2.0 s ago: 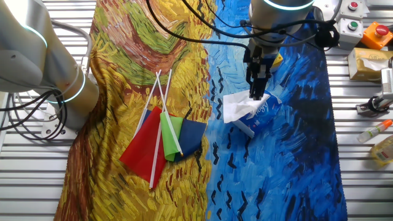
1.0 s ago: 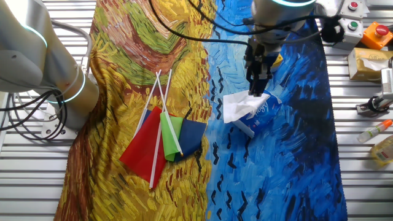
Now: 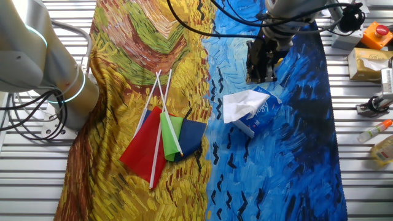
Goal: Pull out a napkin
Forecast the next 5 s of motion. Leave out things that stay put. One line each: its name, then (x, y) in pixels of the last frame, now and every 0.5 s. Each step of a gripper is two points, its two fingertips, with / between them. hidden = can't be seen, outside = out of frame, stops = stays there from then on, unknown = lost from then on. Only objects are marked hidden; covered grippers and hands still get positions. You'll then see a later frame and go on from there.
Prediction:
gripper: (249, 82)/(250, 84) (249, 83)/(249, 83) (249, 83)/(249, 83) (249, 83)/(249, 83) (249, 83)/(250, 84) (248, 83)/(250, 89) (247, 85)/(251, 95) (247, 85)/(253, 102) (247, 90)/(253, 107) (246, 94)/(252, 111) (246, 94)/(251, 111)

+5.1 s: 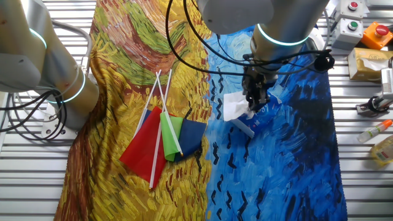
white paper napkin: (244, 105) (244, 104) (244, 104) (245, 103) (246, 101) (248, 98) (249, 97) (251, 95) (254, 93) (255, 90) (260, 82)
gripper: (246, 95)/(251, 111) (246, 99)/(250, 110) (247, 100)/(249, 109) (248, 104)/(248, 104) (249, 100)/(249, 100) (250, 96)/(250, 96) (250, 91)/(250, 91) (251, 87)/(251, 87) (253, 81)/(253, 81) (254, 77)/(254, 77) (254, 71)/(254, 71)

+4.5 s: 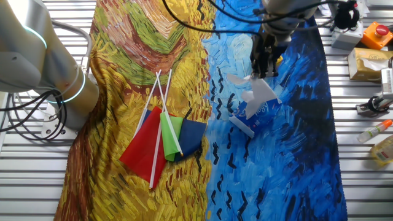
white paper napkin: (255, 90) (260, 82) (264, 75) (270, 68) (276, 61) (286, 49) (292, 36) (295, 29) (297, 27) (299, 32) (299, 36)
gripper: (254, 77)/(254, 77) (254, 71)/(254, 71) (261, 64)/(261, 64) (269, 58)/(269, 58) (278, 49)/(278, 49) (287, 38)/(287, 38) (293, 27)/(293, 27) (297, 18)/(297, 18) (297, 17)/(297, 17) (300, 23)/(300, 23) (300, 27)/(300, 27)

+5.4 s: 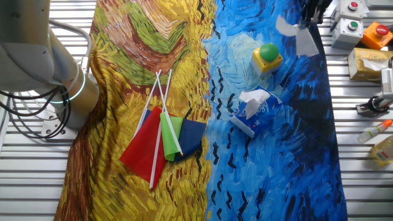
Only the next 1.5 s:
white paper napkin: (299, 37) (295, 56) (294, 60) (294, 60)

